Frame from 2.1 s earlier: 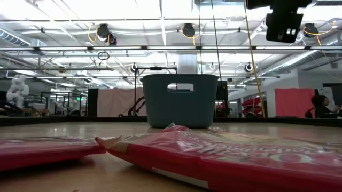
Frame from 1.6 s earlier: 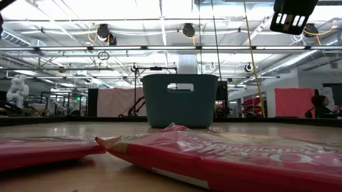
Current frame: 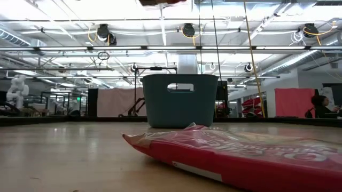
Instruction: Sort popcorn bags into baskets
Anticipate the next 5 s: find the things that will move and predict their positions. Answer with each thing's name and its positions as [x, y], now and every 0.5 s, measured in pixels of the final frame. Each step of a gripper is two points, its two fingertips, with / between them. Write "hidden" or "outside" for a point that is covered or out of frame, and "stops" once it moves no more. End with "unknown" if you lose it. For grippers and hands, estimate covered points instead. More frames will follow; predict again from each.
red popcorn bag: [161, 1] hidden hidden hidden hidden [183, 2] [181, 21] [183, 56] [180, 76] [182, 88] [182, 94]
robot's left gripper: outside outside outside outside outside [134, 3]/outside [122, 12]/outside [121, 18]/[126, 4] stops
robot's right gripper: outside outside outside outside outside outside [177, 6]/[177, 6] [183, 55]/[183, 55] [183, 75]/[183, 75] [185, 82]/[185, 82] [182, 87]/[182, 84]

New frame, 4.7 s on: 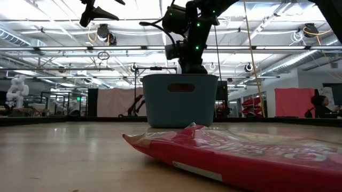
robot's left gripper: [120, 19]/[126, 5] [121, 17]/[126, 2] [120, 18]/[125, 3] [120, 18]/[125, 3] [120, 18]/[125, 3] [119, 19]/[125, 4] [119, 20]/[125, 6] [119, 20]/[125, 5] [107, 30]/[113, 16] outside [179, 16]/outside
robot's right gripper: [184, 86]/[184, 84] [180, 89]/[180, 87] [179, 90]/[181, 89] [173, 85]/[175, 86] [173, 88]/[173, 88] [181, 102]/[181, 102] [177, 101]/[177, 101] [177, 92]/[177, 92] [191, 45]/[191, 45] [225, 1]/[225, 1] [272, 1]/[272, 1]

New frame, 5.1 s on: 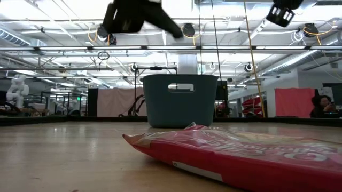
red popcorn bag: [248, 158] [248, 158] [248, 158] [248, 158] [254, 157] [260, 155] hidden hidden hidden hidden hidden
robot's left gripper: [178, 32]/outside [189, 52]/[233, 7] [180, 82]/[231, 39] [149, 103]/[201, 68] [165, 109]/[209, 75] [179, 155]/[220, 147] [214, 121]/[215, 120] [212, 43]/[212, 43] outside outside outside
robot's right gripper: [277, 3]/[277, 3] [282, 14]/[282, 14] [294, 7]/[294, 7] [300, 4]/[300, 4] [299, 3]/[299, 3] [299, 3]/[299, 3] [299, 3]/[299, 3] [290, 4]/[290, 6] outside outside outside

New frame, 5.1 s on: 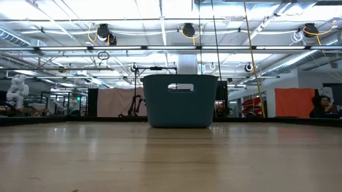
red popcorn bag: hidden hidden hidden hidden hidden hidden [207, 3] [199, 10] [190, 17] [182, 37] [178, 68]
robot's left gripper: outside outside outside outside outside outside outside outside outside [182, 23]/[183, 22] [179, 58]/[179, 58]
robot's right gripper: outside outside outside outside outside outside outside outside outside outside/[245, 3] outside/[244, 1]

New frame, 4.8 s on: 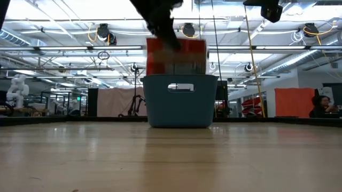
red popcorn bag: [176, 60] [181, 80] [182, 86] hidden hidden hidden hidden hidden hidden hidden hidden
robot's left gripper: [179, 45]/[179, 45] [185, 69]/[185, 70] [185, 73]/[186, 74] [183, 64]/[187, 57] [175, 24]/[176, 24] [131, 1]/[131, 0] [135, 11]/[135, 11] [118, 45]/[118, 44] [116, 53]/[116, 53] [108, 61]/[108, 61] [101, 62]/[101, 62]
robot's right gripper: outside/[245, 2] outside/[244, 1] outside/[244, 1] outside/[244, 1] outside outside outside [260, 20]/[260, 20] [266, 33]/[266, 33] [269, 41]/[269, 41] [270, 40]/[270, 40]

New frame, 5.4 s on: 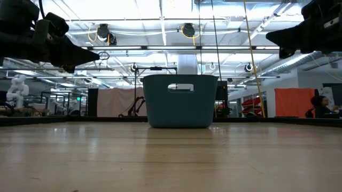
robot's left gripper: [99, 57]/[99, 57] [98, 52]/[98, 51] [96, 50]/[96, 50] [95, 54]/[95, 54] [95, 56]/[95, 56] [93, 64]/[93, 64] [93, 51]/[93, 51] [84, 45]/[84, 45] stops
robot's right gripper: [268, 35]/[268, 35] [264, 42]/[264, 42] [265, 51]/[265, 51] [265, 53]/[265, 53] [270, 51]/[270, 51] [269, 48]/[269, 48] [268, 43]/[268, 43] stops

